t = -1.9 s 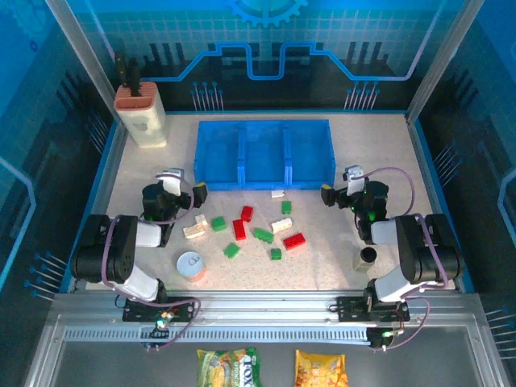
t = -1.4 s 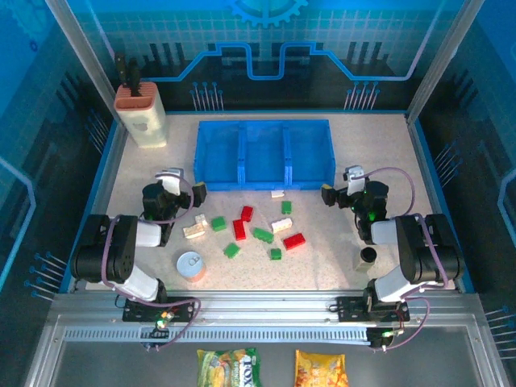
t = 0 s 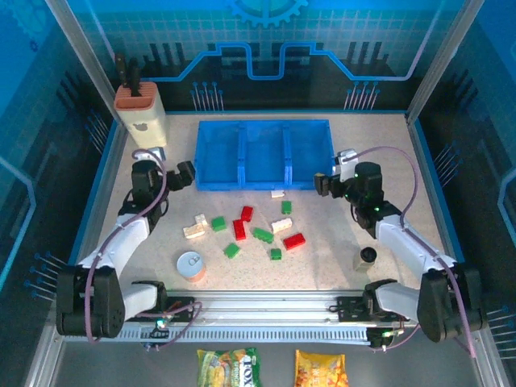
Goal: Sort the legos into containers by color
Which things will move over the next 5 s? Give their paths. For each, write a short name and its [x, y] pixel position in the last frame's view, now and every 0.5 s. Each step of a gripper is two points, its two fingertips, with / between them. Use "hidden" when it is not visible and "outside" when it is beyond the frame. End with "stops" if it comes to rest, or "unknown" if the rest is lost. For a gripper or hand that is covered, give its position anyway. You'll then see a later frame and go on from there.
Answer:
long red lego brick: [294, 241] [294, 241] [294, 241] [294, 241] [294, 241] [296, 235] [303, 204] [308, 175] stops
robot's left gripper: [162, 172]/[188, 164] [169, 177]/[195, 169] [170, 188]/[197, 183] stops
robot's right gripper: [319, 175]/[345, 167] [293, 202]/[317, 195] [285, 234]/[308, 225] [283, 243]/[305, 234] [285, 246]/[303, 238] [287, 242]/[304, 236] [294, 204]/[312, 202] [301, 176]/[318, 174] [301, 172]/[316, 171] [299, 174]/[316, 173] [299, 167]/[318, 167]

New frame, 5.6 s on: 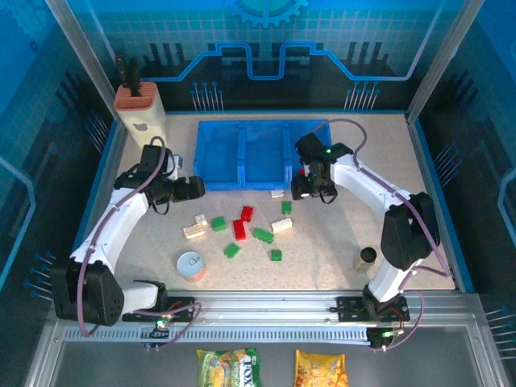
square green lego brick: [218, 223] [218, 223] [218, 223] [218, 223] [224, 212] [232, 197] [249, 170] [261, 168] [266, 169] [264, 173] [264, 173]
robot's left gripper: [175, 195]/[200, 190] [200, 212]/[218, 207] [207, 221]/[225, 216] [211, 225]/[224, 221] [212, 224]/[224, 221] [223, 203]/[234, 200] [245, 167]/[256, 164] [255, 166]/[266, 164] [259, 169]/[270, 168] [258, 171]/[271, 170] [257, 159]/[271, 158]
robot's right gripper: [299, 196]/[319, 193] [301, 214]/[322, 211] [303, 214]/[323, 212] [303, 214]/[323, 211] [303, 214]/[324, 212] [304, 216]/[324, 213] [307, 219]/[327, 217] stops

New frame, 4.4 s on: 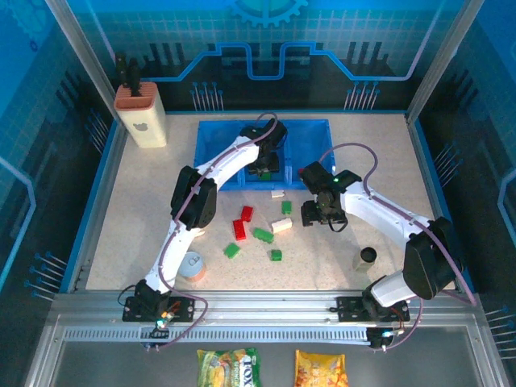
short red lego brick: [247, 214] [247, 214] [247, 214] [247, 214] [247, 214] [247, 214] [247, 214] [248, 212] hidden hidden [314, 170]
robot's left gripper: [257, 171]/[271, 171] [257, 165]/[271, 164] [237, 154]/[252, 153] [190, 168]/[206, 165] [171, 176]/[186, 172] [172, 179]/[187, 175] [172, 178]/[187, 174] [173, 179]/[187, 175] [175, 179]/[189, 176] stops
robot's right gripper: [310, 221]/[331, 219] [308, 221]/[329, 219] [291, 222]/[311, 218] [255, 219]/[275, 216] [243, 213]/[261, 215] [241, 215]/[257, 216] [244, 216]/[255, 217] [244, 213]/[253, 214] [251, 208]/[260, 207] [284, 199]/[293, 198] [308, 179]/[317, 178]

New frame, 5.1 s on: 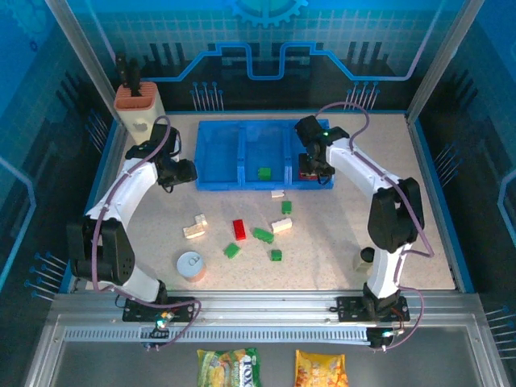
short red lego brick: [314, 170] [310, 161] [308, 161] [308, 162] [308, 162] [308, 162] hidden hidden hidden hidden hidden
small white lego brick: [201, 220] [201, 220] [201, 220] [201, 220] [201, 220] [201, 220] [201, 216] [201, 212] [202, 204] [208, 184] [213, 169]
robot's left gripper: [177, 180]/[191, 177] [177, 181]/[191, 177] [177, 181]/[191, 177] [177, 181]/[191, 177] [187, 188]/[202, 185] [191, 213]/[205, 210] [195, 221]/[207, 218] [197, 221]/[205, 218] [197, 202]/[205, 199] [203, 177]/[211, 175] [210, 166]/[218, 165]
robot's right gripper: [309, 174]/[318, 173] [307, 161]/[315, 161] [303, 164]/[312, 164] [302, 159]/[313, 159] [302, 161]/[314, 161] [307, 167]/[319, 167] stops

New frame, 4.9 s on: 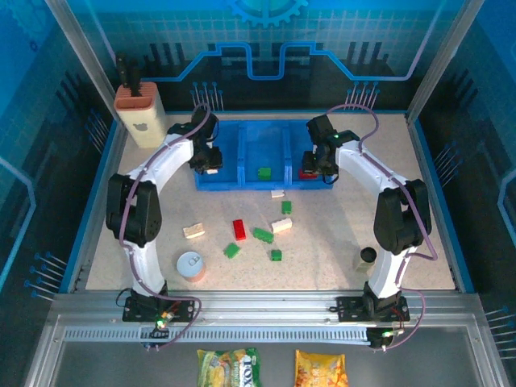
small white lego brick: [212, 168] [217, 169] [222, 169] stops
robot's left gripper: [208, 168]/[216, 167] [216, 166]/[224, 165] [218, 170]/[226, 169] [217, 166]/[227, 166] [212, 156]/[222, 155] [191, 163]/[202, 162] [184, 168]/[196, 167] stops
robot's right gripper: [308, 170]/[320, 171] [308, 171]/[320, 171] [308, 171]/[320, 172] [306, 172]/[318, 173] [305, 174]/[317, 174] [293, 181]/[305, 181] [263, 205]/[276, 204] [238, 226]/[252, 224] [234, 227]/[247, 225] [235, 232]/[247, 229] [236, 232]/[245, 230]

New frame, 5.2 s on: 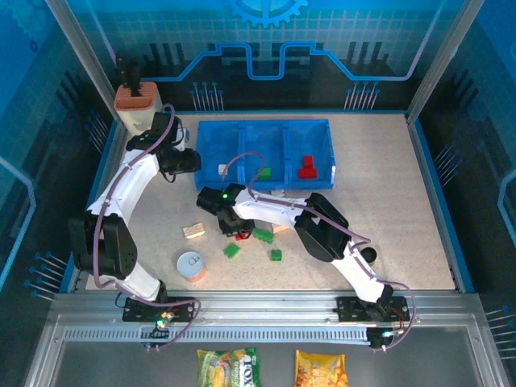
long red lego brick: [239, 230] [258, 222] [276, 214] [291, 198] [304, 176] [304, 161] [301, 155] [297, 158] [297, 158] [297, 158] hidden
robot's right gripper: [237, 231]/[244, 230] [235, 224]/[242, 222] [264, 217]/[272, 215] [292, 204]/[300, 203] [302, 178]/[310, 177] [299, 161]/[306, 161] [294, 155]/[302, 155] [292, 157]/[303, 157] [292, 153]/[305, 153] [288, 166]/[302, 166] [284, 178]/[298, 177]

